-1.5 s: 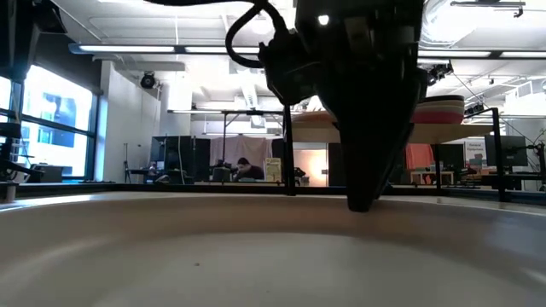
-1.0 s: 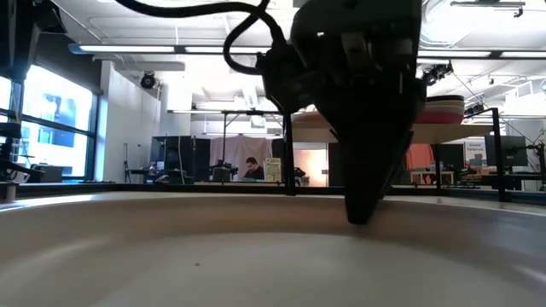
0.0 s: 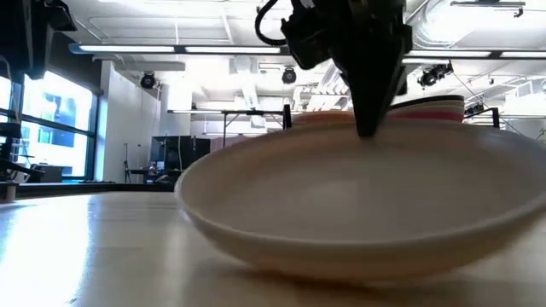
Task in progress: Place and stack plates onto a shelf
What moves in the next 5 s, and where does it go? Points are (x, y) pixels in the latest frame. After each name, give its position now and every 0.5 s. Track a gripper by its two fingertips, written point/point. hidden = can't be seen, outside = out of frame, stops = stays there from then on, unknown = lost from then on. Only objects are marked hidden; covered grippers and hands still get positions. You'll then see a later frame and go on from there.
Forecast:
beige plate: (363, 198) (348, 164) (333, 130) (318, 96) (326, 100) (329, 106) (329, 111) stops
robot's left gripper: (34, 80)/(19, 72) (85, 90)/(79, 85) (143, 104)/(144, 105) (162, 116)/(164, 119) (164, 121)/(166, 124) stops
robot's right gripper: (367, 137)/(367, 137) (352, 89)/(352, 89) (342, 82)/(342, 82) (348, 95)/(348, 95) (358, 99)/(358, 99) (357, 99)/(357, 99) (358, 109)/(358, 109) (358, 109)/(358, 109) (358, 109)/(358, 109) (356, 108)/(360, 110) (355, 96)/(361, 101)

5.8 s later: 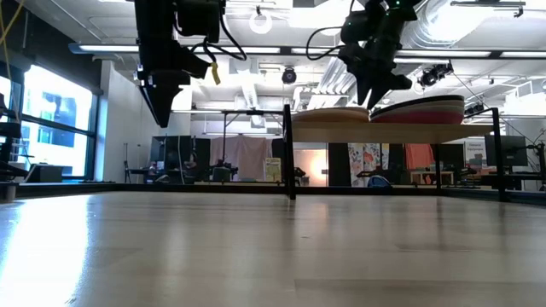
robot's left gripper: (161, 124)/(164, 127) (161, 124)/(164, 127) (140, 125)/(141, 125) (88, 109)/(83, 108) outside outside outside outside outside outside outside
robot's right gripper: (361, 105)/(369, 109) (362, 104)/(369, 108) (359, 81)/(366, 87) (356, 69)/(364, 77) (361, 57)/(369, 65) (370, 41)/(379, 51) (372, 38)/(381, 48) (371, 38)/(379, 48) stops

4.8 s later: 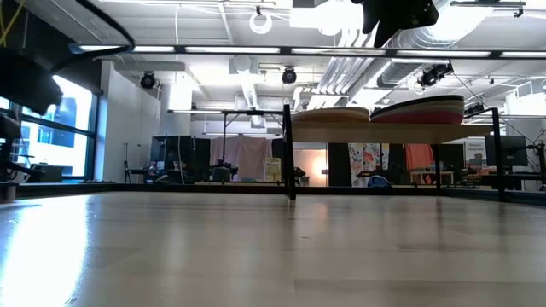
pale green plate: hidden (59, 157) (152, 100) (197, 79) (201, 74) (228, 68) (238, 83) (242, 86) (252, 91) (265, 97) (284, 91)
robot's left gripper: outside (26, 156)/(26, 156) (125, 131)/(125, 131) (162, 110)/(162, 109) (167, 100)/(167, 100) (194, 93)/(194, 93) (201, 93)/(201, 93) (207, 91)/(207, 91) (211, 89)/(213, 87) (224, 80)/(230, 71) (222, 67)/(227, 57)
robot's right gripper: (368, 36)/(377, 47) (354, 33)/(366, 47) (315, 48)/(328, 61) (290, 60)/(303, 73) (281, 55)/(293, 69) (285, 61)/(298, 73) (303, 74)/(310, 80) (302, 79)/(304, 82) (302, 82)/(302, 82) (307, 84)/(307, 84) (325, 84)/(325, 84)

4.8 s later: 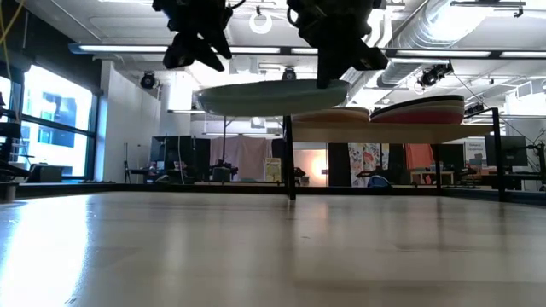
pale green plate: (274, 98) (298, 80) (317, 85) (323, 85) (325, 91) (326, 99) (328, 107) stops
robot's right gripper: (323, 90)/(323, 90) (339, 75)/(339, 75) (351, 85)/(351, 85) (357, 90)/(357, 90) (348, 77)/(348, 77) (355, 82)/(355, 82) (357, 102)/(357, 102) (359, 103)/(359, 104) (357, 102)/(362, 105) (361, 101)/(367, 105) (361, 102)/(367, 105)

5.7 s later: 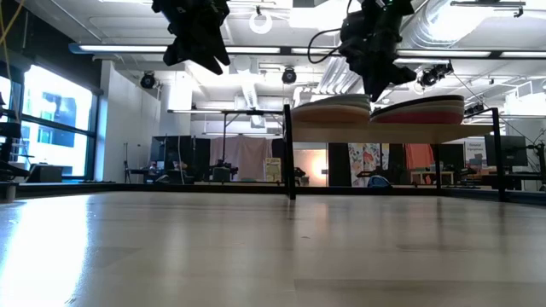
robot's right gripper: (369, 99)/(372, 100) (366, 100)/(369, 101) (368, 101)/(370, 102) (366, 107)/(371, 109) (376, 110)/(376, 110) (368, 110)/(368, 110) (366, 98)/(366, 98) (363, 99)/(363, 99) (365, 112)/(365, 112) (367, 114)/(368, 114) (362, 105)/(369, 107)

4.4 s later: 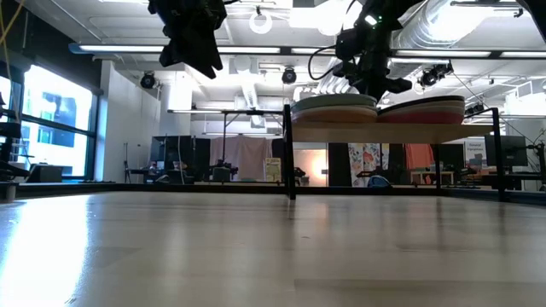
robot's left gripper: (215, 77)/(220, 70) (215, 77)/(220, 70) (215, 77)/(220, 70) (215, 77)/(220, 70) (215, 77)/(220, 70) (209, 78)/(214, 71) (186, 52)/(190, 45) (177, 33)/(179, 23) (168, 67)/(168, 58) (158, 117)/(157, 110) (153, 131)/(152, 126)
robot's right gripper: (368, 114)/(368, 114) (363, 109)/(370, 111) (359, 96)/(367, 99) (353, 93)/(360, 96) (353, 97)/(361, 100) (356, 88)/(362, 90) (340, 21)/(342, 27) (360, 7)/(359, 15) (377, 59)/(375, 69) (389, 80)/(384, 90) (402, 96)/(397, 106)

